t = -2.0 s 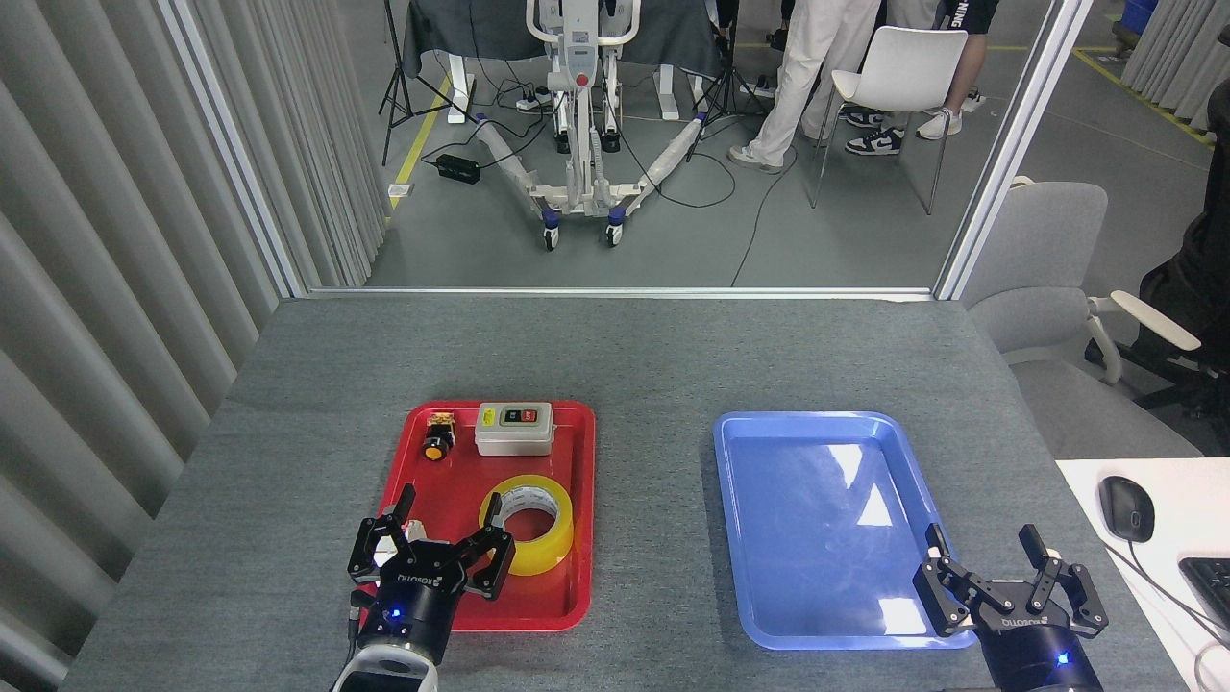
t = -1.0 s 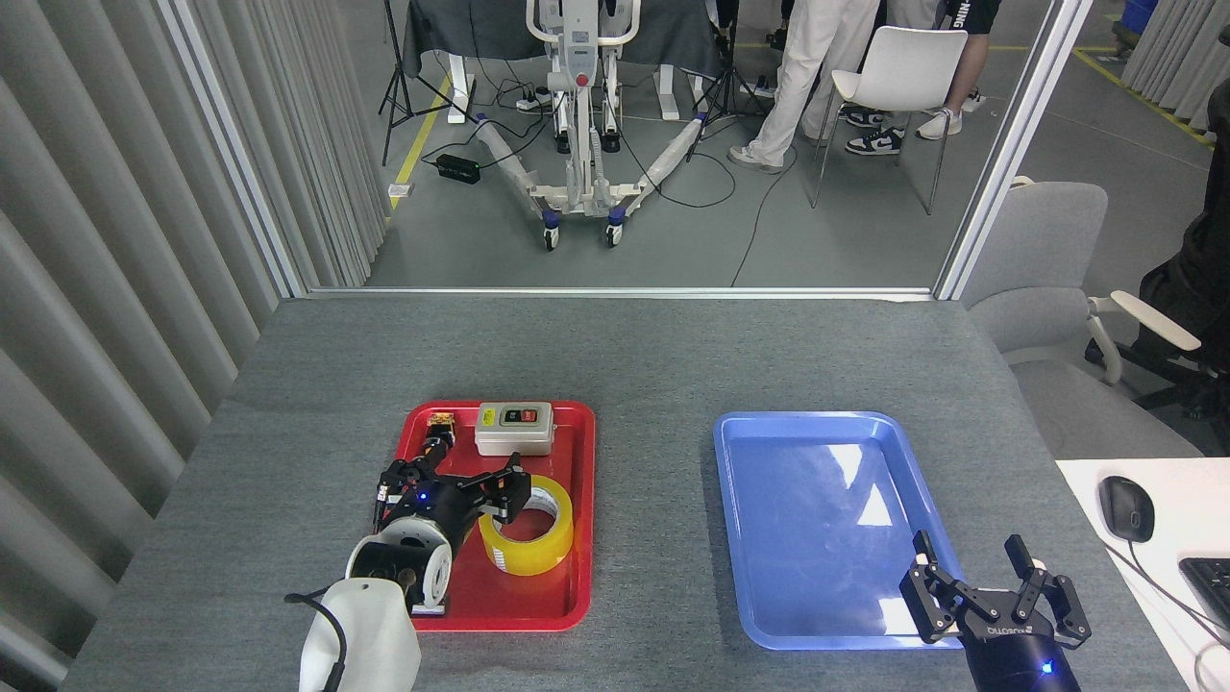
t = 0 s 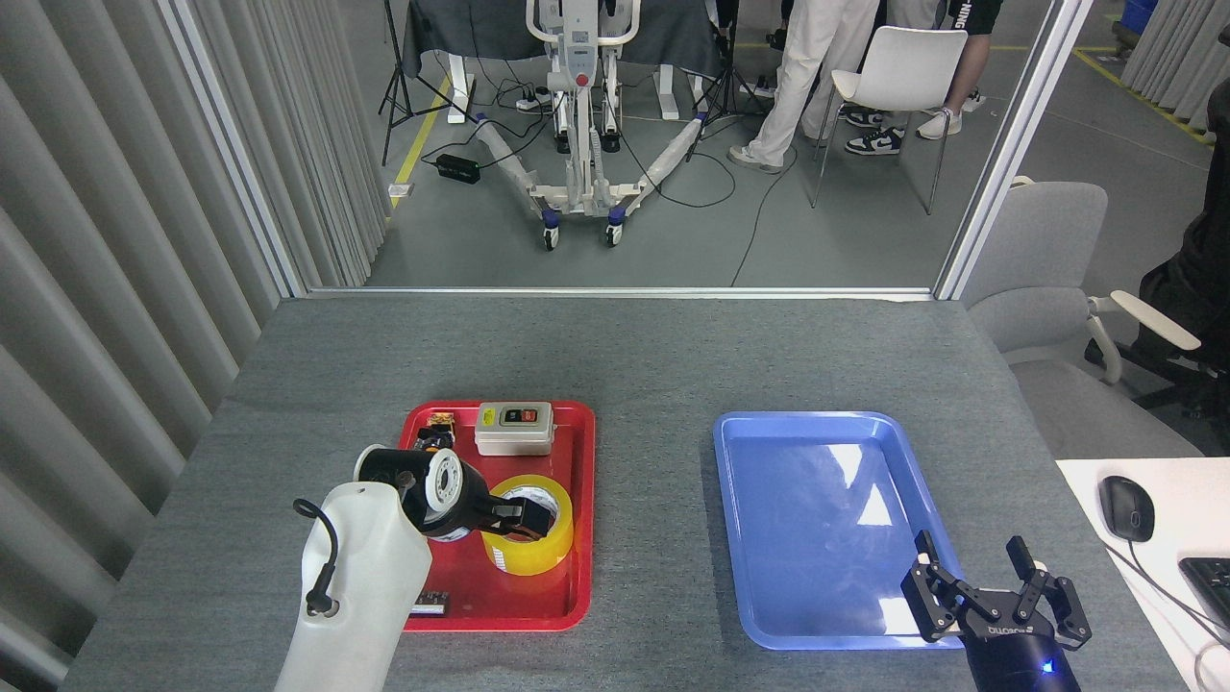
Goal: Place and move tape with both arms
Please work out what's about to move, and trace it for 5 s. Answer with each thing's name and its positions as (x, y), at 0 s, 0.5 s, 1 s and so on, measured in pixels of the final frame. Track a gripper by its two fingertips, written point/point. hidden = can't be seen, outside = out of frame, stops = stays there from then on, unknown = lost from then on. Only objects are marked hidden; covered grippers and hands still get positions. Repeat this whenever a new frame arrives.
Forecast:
yellow tape roll: (527, 525) (527, 525) (527, 525) (527, 525) (527, 525) (527, 525) (527, 526) (535, 523) (536, 466) (536, 454) (549, 441)
robot's left gripper: (463, 519)/(534, 524) (465, 506)/(530, 502) (466, 509)/(530, 505) (463, 514)/(528, 510) (460, 517)/(528, 512) (459, 527)/(527, 523) (480, 537)/(520, 535) (493, 520)/(512, 519) (501, 466)/(501, 466) (500, 438)/(508, 437) (532, 436)/(533, 436)
robot's right gripper: (1010, 537)/(924, 533) (1004, 560)/(919, 557) (1003, 559)/(918, 556) (997, 561)/(913, 556) (996, 559)/(911, 554) (997, 558)/(913, 553) (995, 559)/(911, 554) (995, 560)/(911, 555) (994, 549)/(910, 545) (992, 546)/(907, 542) (941, 523)/(860, 529)

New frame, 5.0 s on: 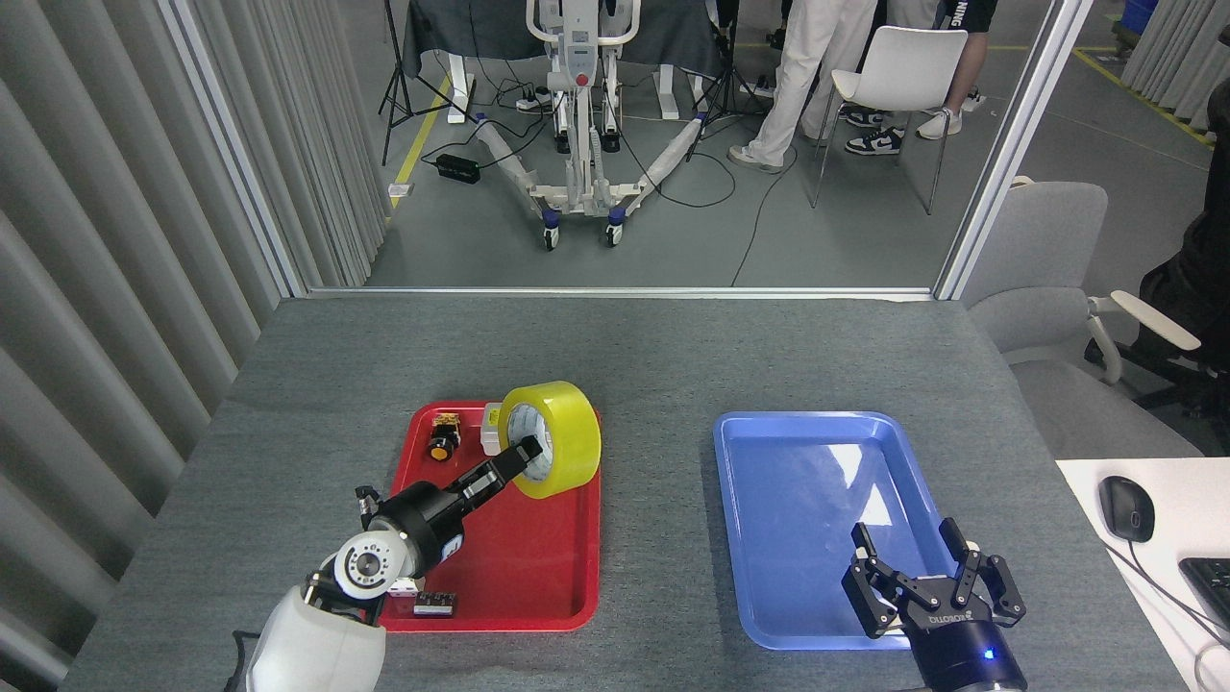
yellow tape roll: (550, 440) (536, 585) (584, 631) (614, 640) (611, 636) (608, 630) (605, 625) (596, 619) (606, 618) (625, 595) (834, 511)
robot's left gripper: (533, 443)/(533, 443) (530, 580)/(531, 580) (579, 619)/(580, 620) (610, 630)/(611, 630) (606, 626)/(608, 626) (603, 618)/(604, 619) (601, 610)/(602, 611) (593, 606)/(599, 608) (571, 602)/(584, 608) (545, 590)/(560, 592) (468, 508)/(502, 518)
robot's right gripper: (941, 522)/(859, 528) (915, 523)/(837, 541) (799, 571)/(754, 641) (686, 666)/outside (646, 653)/outside (622, 642)/outside (608, 651)/outside (589, 655)/(578, 684) (588, 655)/(578, 683) (603, 634)/(596, 653) (821, 504)/(810, 510)

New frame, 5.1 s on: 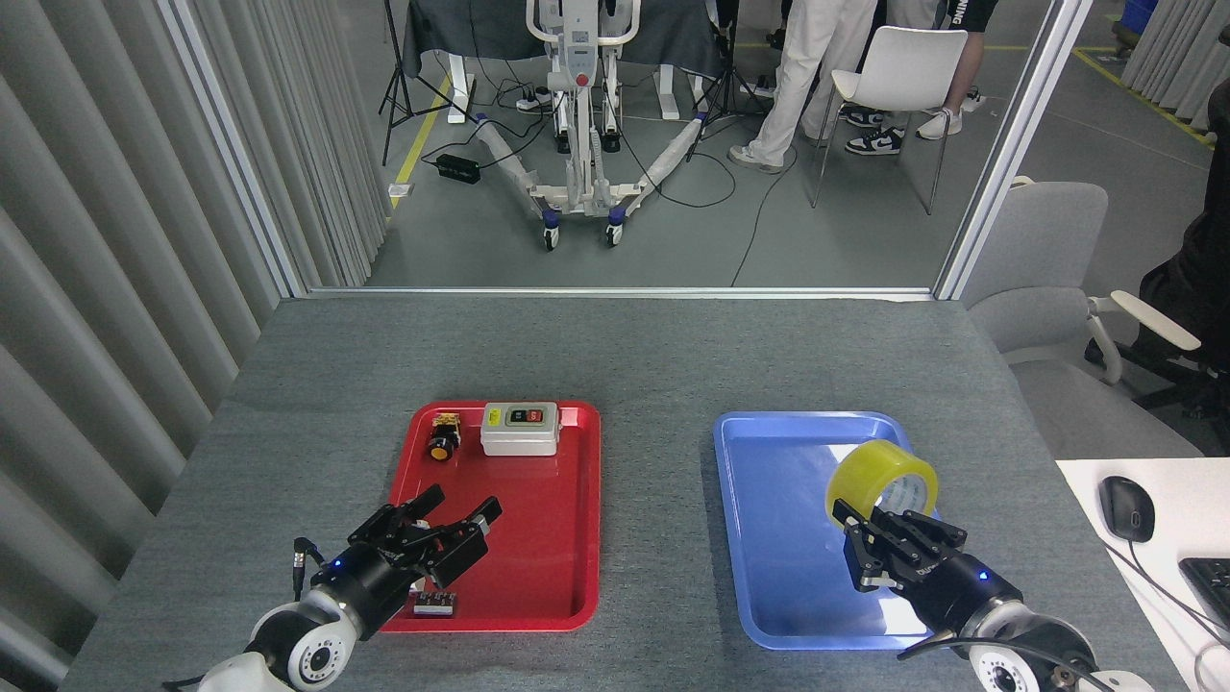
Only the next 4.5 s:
yellow tape roll: (882, 492) (879, 512) (863, 512) (851, 513) stops
robot's left gripper: (447, 492)/(496, 504) (394, 475)/(473, 477) (433, 498)/(513, 499) (437, 489)/(516, 488) (409, 526)/(486, 523) (381, 501)/(462, 499) (365, 489)/(449, 487) (358, 492)/(441, 488) stops
robot's right gripper: (848, 501)/(836, 505) (862, 514)/(850, 513) (830, 502)/(818, 500) (832, 516)/(795, 508) (840, 506)/(782, 495) (852, 444)/(792, 438) (941, 451)/(870, 455) (1002, 557)/(919, 557) (1013, 559)/(927, 562) (1005, 534)/(919, 538)

